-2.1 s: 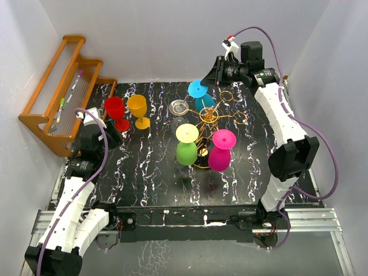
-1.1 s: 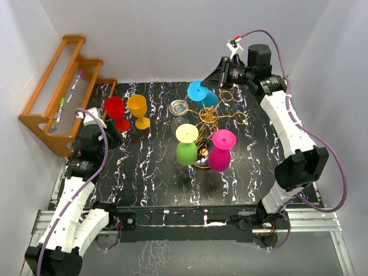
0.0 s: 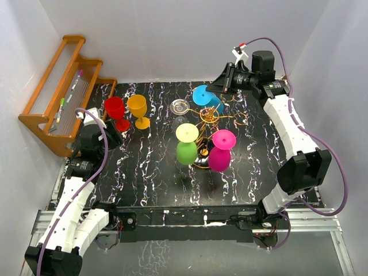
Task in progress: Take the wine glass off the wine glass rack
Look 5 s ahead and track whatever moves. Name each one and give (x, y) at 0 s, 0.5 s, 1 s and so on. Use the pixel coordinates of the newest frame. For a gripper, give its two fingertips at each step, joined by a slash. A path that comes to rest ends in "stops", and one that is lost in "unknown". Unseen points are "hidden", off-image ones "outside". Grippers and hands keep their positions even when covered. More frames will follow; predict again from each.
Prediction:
blue wine glass: (209, 101) (202, 90) (175, 95) (167, 134) (162, 158) (158, 161) (153, 163) (142, 160) (123, 144) (112, 138) (111, 126)
robot's left gripper: (108, 136)/(118, 132) (108, 136)/(118, 132) (107, 137)/(118, 133) (92, 115)/(105, 108) (117, 140)/(131, 134) (131, 155)/(141, 149) (135, 162)/(144, 157) (131, 159)/(132, 158) (109, 144)/(110, 143) (99, 138)/(99, 138) (98, 125)/(99, 124)
robot's right gripper: (207, 88)/(207, 89) (210, 74)/(211, 74) (166, 110)/(167, 108) (151, 181)/(151, 180) (169, 186)/(168, 185) (167, 187)/(166, 186) (163, 188)/(163, 187) (169, 189)/(163, 185) (171, 191)/(165, 184) stops

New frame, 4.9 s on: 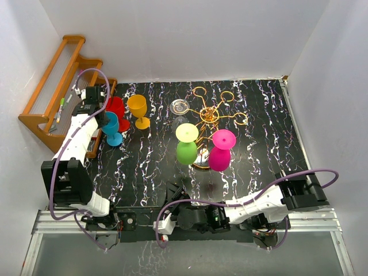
pink wine glass: (221, 152) (221, 152) (221, 152) (221, 152) (221, 152) (221, 152) (221, 152) (221, 152) (221, 152) (229, 146) (230, 143)
robot's left gripper: (98, 126)/(99, 126) (94, 124)/(101, 121) (84, 122)/(94, 117) (94, 128)/(104, 122) (108, 122)/(117, 118) (114, 125)/(123, 121) (117, 130)/(126, 126) (121, 134)/(129, 130) stops
robot's right gripper: (172, 191)/(167, 184) (172, 191)/(167, 184) (151, 187)/(148, 178) (134, 146)/(140, 133) (204, 59)/(219, 56) (231, 99)/(242, 103) (239, 126)/(247, 131) (231, 137)/(237, 142) (228, 140)/(231, 142) (230, 138)/(231, 139) (233, 133)/(233, 134)

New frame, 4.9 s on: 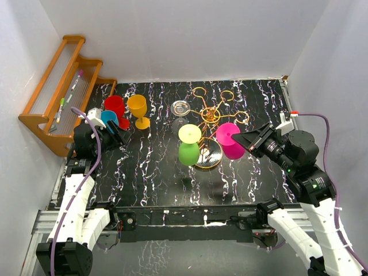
pink wine glass: (231, 143) (225, 139) (218, 138) (214, 143) (212, 145) (214, 138) (213, 118) (198, 107) (168, 149) (161, 167) (165, 165)
robot's left gripper: (121, 136)/(130, 132) (121, 136)/(130, 132) (122, 136)/(130, 133) (122, 136)/(130, 133) (122, 136)/(130, 133) (121, 136)/(130, 133) (121, 136)/(130, 133) (116, 131)/(125, 126) (107, 130)/(116, 123) (120, 142)/(128, 135) (134, 154)/(141, 148)
robot's right gripper: (233, 135)/(233, 135) (227, 129)/(228, 129) (220, 128)/(221, 129) (217, 137)/(217, 138) (217, 140)/(217, 140) (225, 143)/(225, 143) (225, 122)/(225, 121) (204, 111)/(204, 109) (156, 158)/(156, 156) (171, 198)/(171, 197) (175, 188)/(175, 187)

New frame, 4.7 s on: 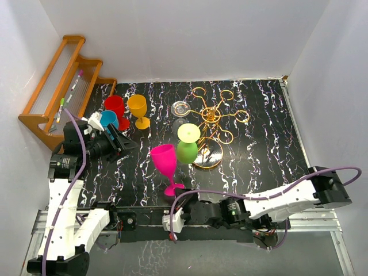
pink wine glass: (166, 166) (164, 165) (160, 167) (154, 168) (147, 166) (139, 143) (134, 126) stops
robot's left gripper: (130, 151)/(138, 144) (135, 157)/(142, 151) (135, 158)/(143, 152) (138, 163)/(145, 158) (138, 165)/(139, 164) (124, 136)/(125, 136) (121, 124)/(122, 124) (121, 118)/(123, 118) (115, 113)/(120, 112) (100, 131)/(110, 126) (112, 134)/(121, 130)
robot's right gripper: (175, 191)/(174, 190) (175, 187)/(174, 186) (173, 189)/(172, 188) (167, 190)/(167, 189) (166, 188)/(164, 186) (176, 190)/(172, 184) (177, 189)/(175, 182) (178, 187)/(176, 181) (176, 186)/(175, 179) (146, 165)/(149, 158) (163, 124)/(175, 115)

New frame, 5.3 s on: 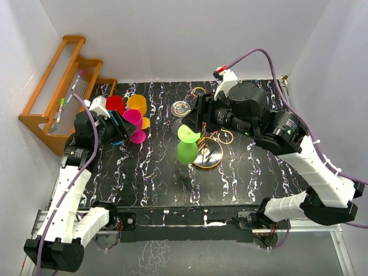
green wine glass: (187, 145) (187, 145) (187, 145) (187, 145) (184, 141) (183, 139) (187, 136) (190, 134) (189, 133) (181, 132) (169, 136)
robot's left gripper: (128, 129)/(136, 126) (152, 123)/(155, 120) (172, 132)/(176, 129) (180, 135)/(185, 133) (183, 133)/(184, 133) (184, 131)/(185, 130) (189, 125)/(189, 124) (192, 123)/(192, 122) (190, 122)/(191, 121) (184, 121)/(185, 121) (172, 127)/(173, 127)
robot's right gripper: (183, 120)/(196, 117) (205, 116)/(219, 115) (217, 107)/(232, 108) (222, 103)/(237, 103) (226, 104)/(241, 104) (228, 103)/(243, 104) (229, 104)/(244, 104) (226, 105)/(241, 106) (227, 105)/(241, 106) (226, 105)/(240, 106) (210, 112)/(223, 110)

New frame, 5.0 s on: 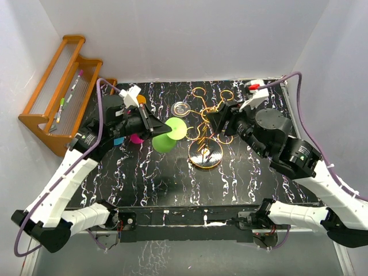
green wine glass: (168, 137) (147, 145) (149, 153) (148, 153) (148, 152) (149, 153) (154, 148) (154, 167) (159, 173) (155, 168) (150, 166)
robot's left gripper: (171, 129)/(172, 128) (148, 145)/(149, 145) (149, 153)/(149, 153) (148, 154)/(149, 154) (148, 154)/(148, 154) (148, 157)/(149, 157) (146, 154)/(149, 155) (109, 149)/(117, 145) (124, 156)/(132, 152) (139, 162)/(147, 160) (139, 162)/(140, 162)
robot's right gripper: (207, 114)/(221, 111) (175, 144)/(183, 135) (165, 165)/(166, 157) (162, 164)/(163, 157) (165, 165)/(166, 159) (157, 164)/(158, 159) (156, 161)/(156, 160) (151, 197)/(151, 195) (172, 191)/(171, 190) (168, 181)/(168, 181) (171, 182)/(169, 179)

